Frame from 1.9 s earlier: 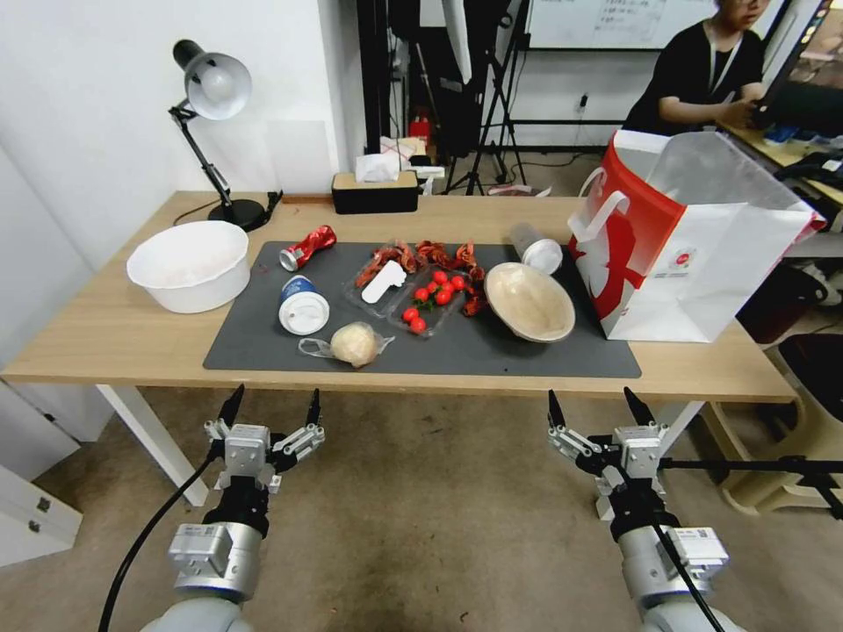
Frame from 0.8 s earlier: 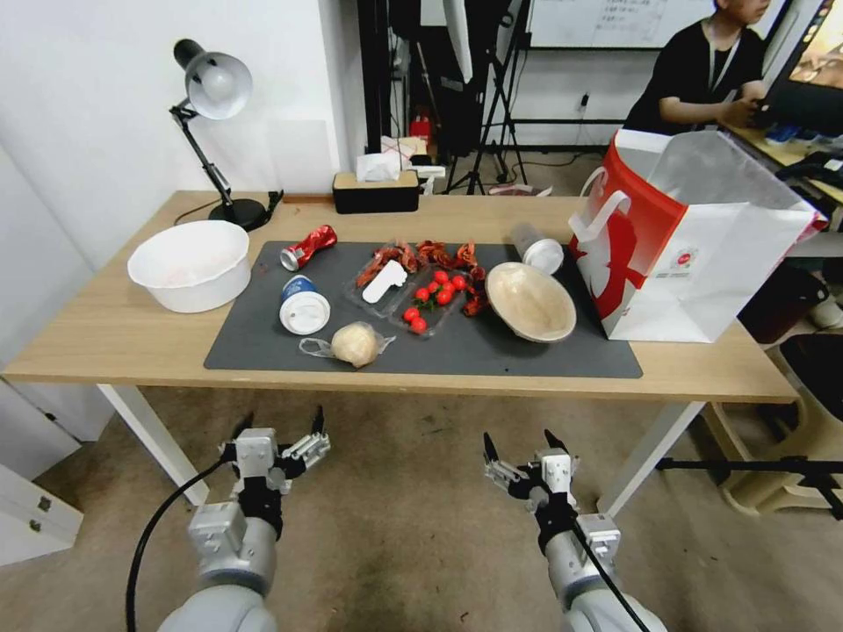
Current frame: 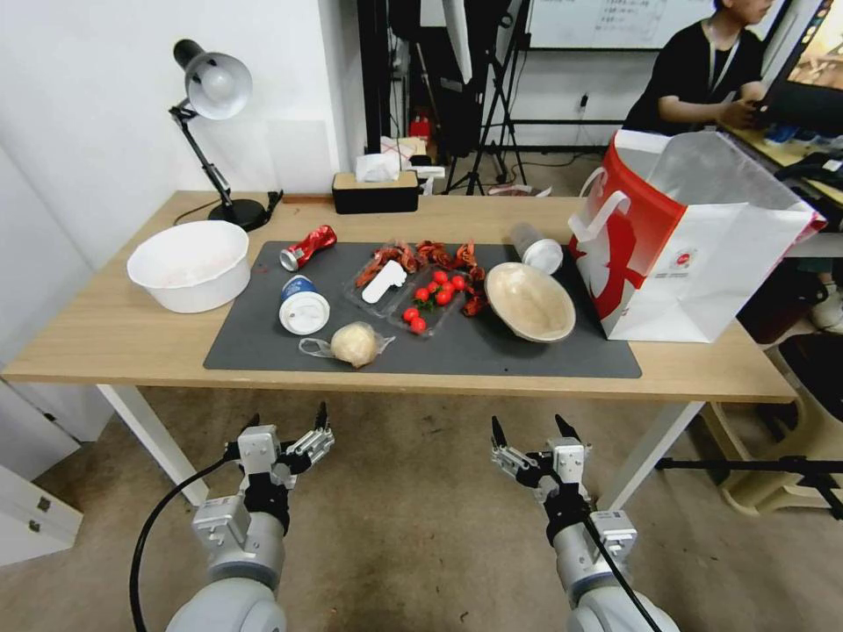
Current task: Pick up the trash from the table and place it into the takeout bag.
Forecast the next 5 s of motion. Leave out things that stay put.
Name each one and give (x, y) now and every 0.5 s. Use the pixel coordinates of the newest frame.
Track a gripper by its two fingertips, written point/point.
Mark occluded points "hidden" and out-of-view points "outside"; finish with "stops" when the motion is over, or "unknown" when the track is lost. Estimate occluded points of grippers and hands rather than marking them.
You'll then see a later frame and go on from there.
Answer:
beige paper bowl: (529, 303) (529, 303) (529, 303) (529, 303) (529, 303) (529, 303) (529, 303) (530, 293) (569, 233) (679, 141) hidden
robot's right gripper: (555, 416)/(494, 419) (555, 416)/(495, 419) (558, 413)/(497, 415) (568, 390)/(513, 378) (569, 365)/(550, 325) (560, 346)/(546, 304) (552, 340)/(546, 319) (549, 332)/(549, 332) (557, 325)/(557, 325) (668, 201)/(668, 201) (758, 163)/(736, 160)

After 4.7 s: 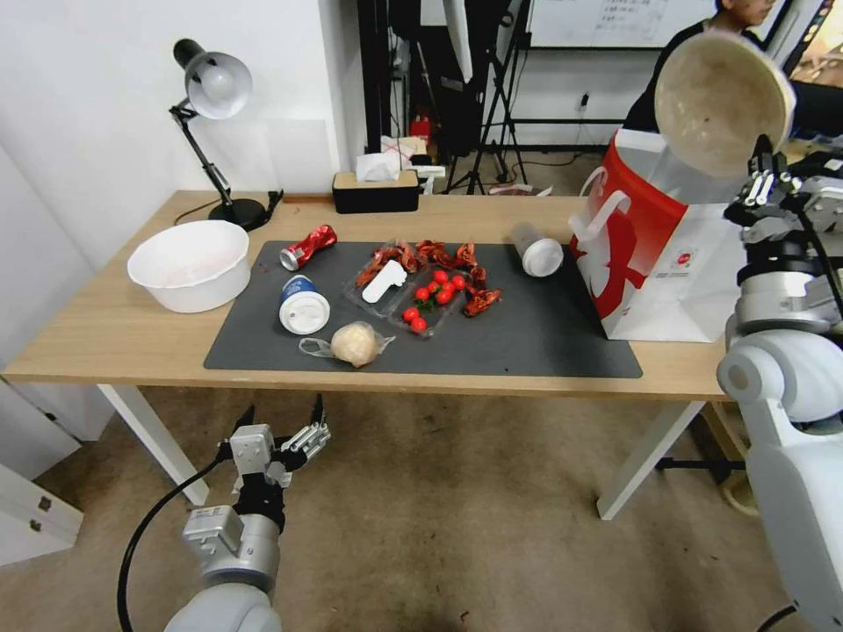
robot's right gripper: (764, 136)/(764, 136) (765, 166)/(725, 161) (757, 171)/(689, 157) (697, 231)/(632, 224) (650, 366)/(586, 363) (631, 401)/(569, 397) (631, 400)/(569, 395) (625, 392)/(566, 385) (613, 347)/(555, 340) (600, 301)/(541, 297) (581, 282)/(525, 282)

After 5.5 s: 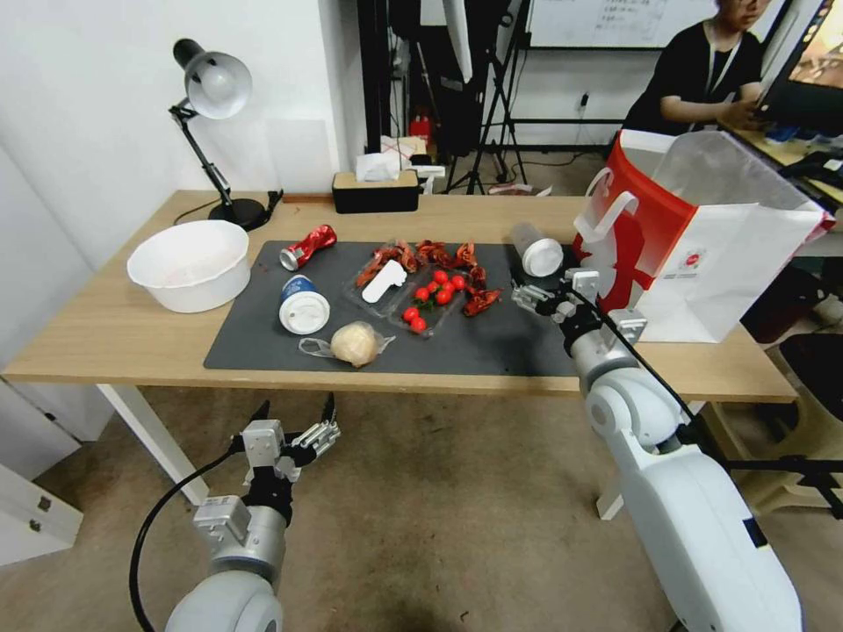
clear plastic cup with white lid: (536, 249) (536, 249) (536, 249) (536, 249) (536, 249) (536, 249) (536, 249) (536, 249) (536, 249) (535, 242) (534, 224)
robot's right gripper: (565, 265)/(512, 267) (564, 259)/(511, 261) (567, 252)/(516, 253) (564, 255)/(516, 253) (571, 254)/(522, 251) (573, 252)/(526, 249) (571, 248)/(524, 244) (569, 246)/(524, 243) (563, 248)/(518, 245) (559, 254)/(520, 251) (557, 252)/(524, 249)

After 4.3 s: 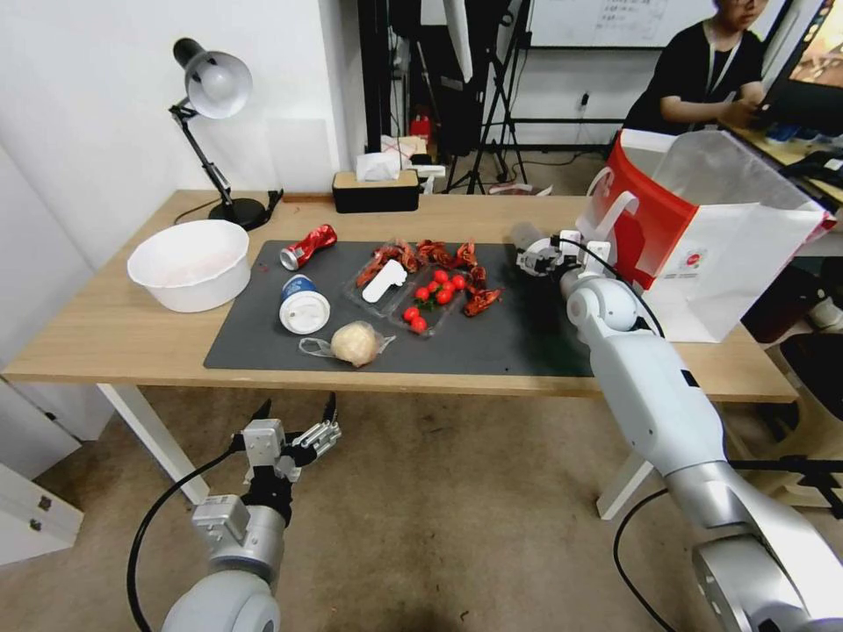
clear plastic cup with white lid: (536, 249) (534, 231) (533, 214) (565, 179) (621, 132) hidden hidden hidden hidden hidden hidden
robot's right gripper: (563, 252)/(519, 249) (556, 255)/(523, 252) (562, 223)/(525, 224) (601, 187)/(553, 196) (662, 140)/(600, 157) (781, 91)/(704, 101) (793, 118)/(700, 125) (748, 126)/(662, 133) (702, 163)/(624, 166) (665, 230)/(590, 232) (675, 282)/(597, 277)

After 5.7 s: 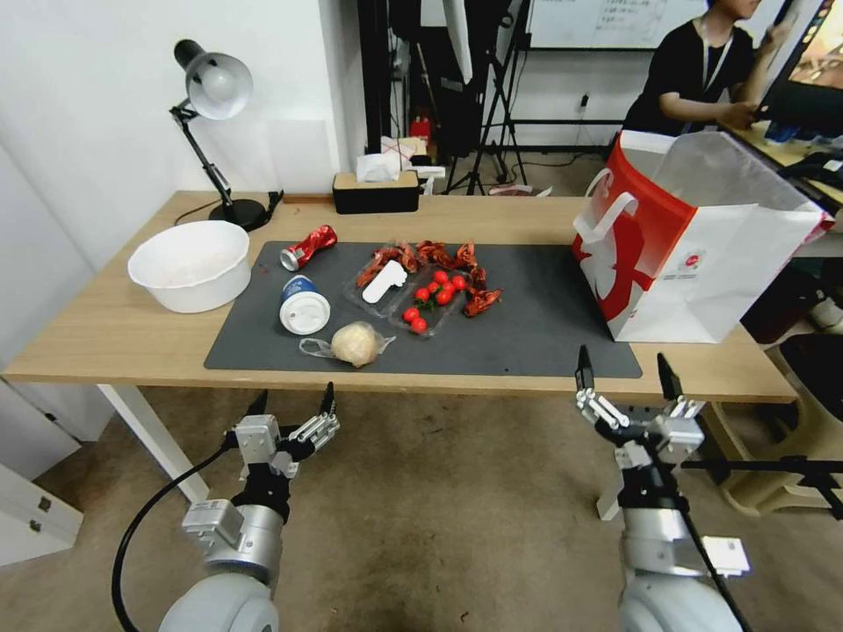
robot's left gripper: (269, 392)/(331, 385) (270, 392)/(332, 384) (268, 391)/(330, 383) (266, 391)/(328, 383) (256, 371)/(318, 362) (302, 335)/(359, 341) (312, 330)/(368, 342) (312, 334)/(367, 347) (336, 329)/(387, 349) (349, 335)/(380, 348) (359, 345)/(363, 346)
robot's right gripper: (656, 359)/(582, 353) (640, 379)/(568, 375) (635, 383)/(564, 379) (626, 398)/(556, 394) (618, 404)/(550, 402) (611, 398)/(543, 399) (607, 399)/(540, 400) (599, 401)/(532, 403) (600, 407)/(534, 409) stops

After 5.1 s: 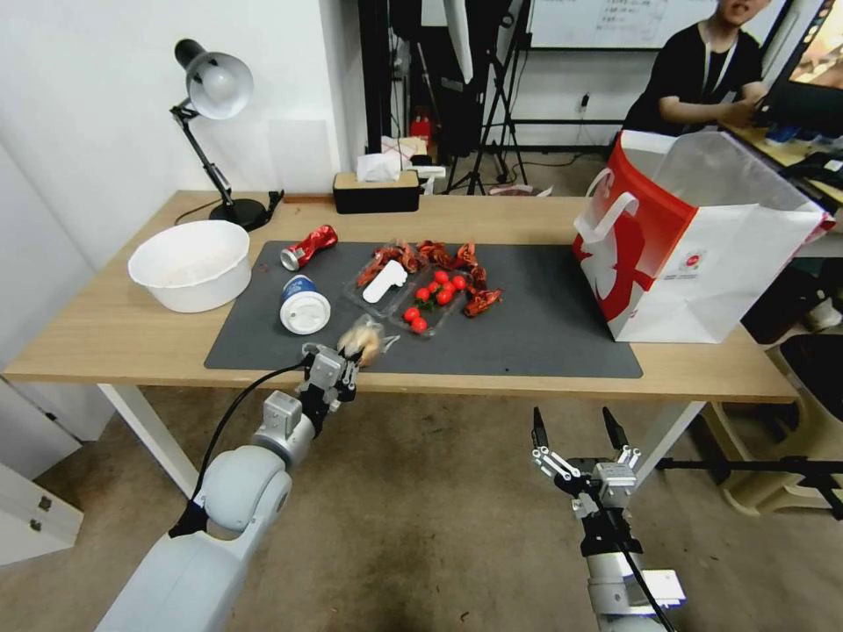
bun in clear plastic bag: (361, 344) (385, 311) (469, 249) (554, 188) (631, 136) (676, 127) (711, 127) (701, 163) hidden hidden hidden
robot's left gripper: (362, 342)/(364, 343) (387, 302)/(389, 303) (399, 273)/(401, 273) (504, 173)/(506, 173) (627, 133)/(628, 134) (682, 101)/(684, 103) (722, 145)/(722, 147) (705, 178)/(703, 184) (702, 138)/(696, 188) (643, 112)/(691, 168) (509, 151)/(571, 170)

